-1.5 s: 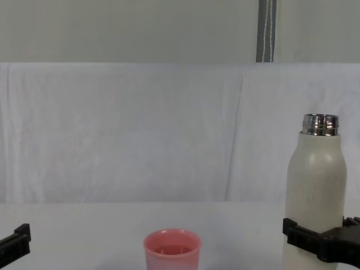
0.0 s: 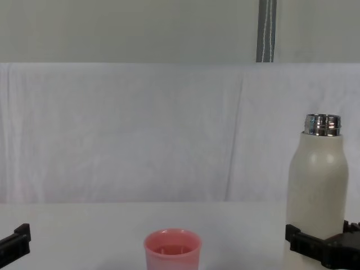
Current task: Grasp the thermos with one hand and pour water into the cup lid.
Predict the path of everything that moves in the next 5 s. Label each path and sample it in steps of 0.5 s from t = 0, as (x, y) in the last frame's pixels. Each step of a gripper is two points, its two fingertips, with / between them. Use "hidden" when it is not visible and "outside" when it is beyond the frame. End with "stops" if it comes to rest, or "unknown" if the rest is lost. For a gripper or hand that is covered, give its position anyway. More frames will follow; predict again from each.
robot's right gripper: (286, 225)/(331, 221) (286, 237)/(332, 232) (290, 248)/(337, 243) (308, 242)/(358, 237) (313, 222)/outside (322, 221)/outside stops

